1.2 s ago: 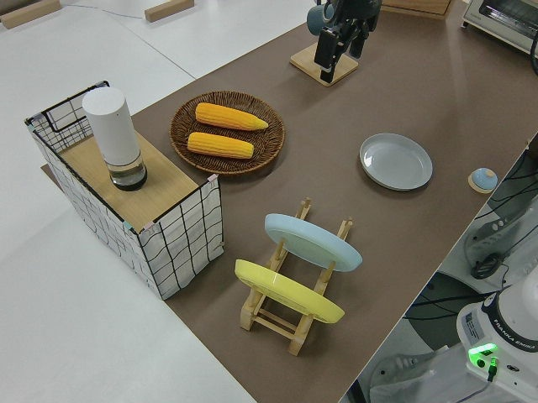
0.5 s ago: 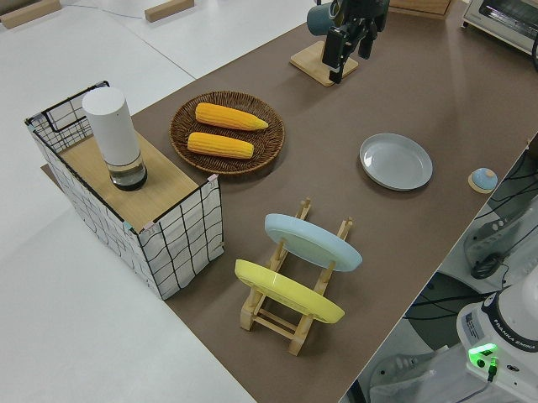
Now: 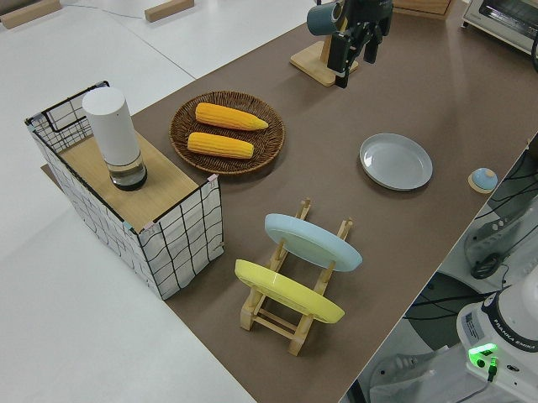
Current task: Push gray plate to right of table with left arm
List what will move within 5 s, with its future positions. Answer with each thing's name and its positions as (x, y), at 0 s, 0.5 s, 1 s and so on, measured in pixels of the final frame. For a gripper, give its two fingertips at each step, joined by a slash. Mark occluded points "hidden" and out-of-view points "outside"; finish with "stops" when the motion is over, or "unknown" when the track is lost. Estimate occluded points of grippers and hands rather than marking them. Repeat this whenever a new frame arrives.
gray plate: (396, 161) (396, 161) (396, 161) (396, 161) (394, 159) (392, 156) (390, 153) (403, 136) (419, 118) (434, 99) (450, 83)
black robot gripper: (340, 86)/(369, 62) (342, 100)/(370, 75) (346, 131)/(372, 107) (350, 166)/(374, 144) (356, 174)/(379, 152) (361, 175)/(384, 153) (367, 176)/(389, 154) (384, 158)/(405, 137) (403, 137)/(422, 118) (422, 117)/(440, 98) (440, 102)/(456, 84)

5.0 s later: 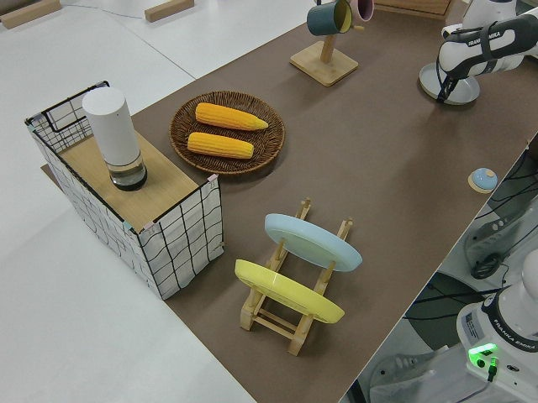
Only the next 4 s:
black robot gripper: (440, 102)/(456, 84) (433, 102)/(450, 84) (426, 102)/(444, 83) (417, 101)/(435, 83) (398, 101)/(416, 82) (378, 99)/(398, 80) (361, 89)/(385, 70) (345, 78)/(372, 59) (335, 72)/(364, 53)

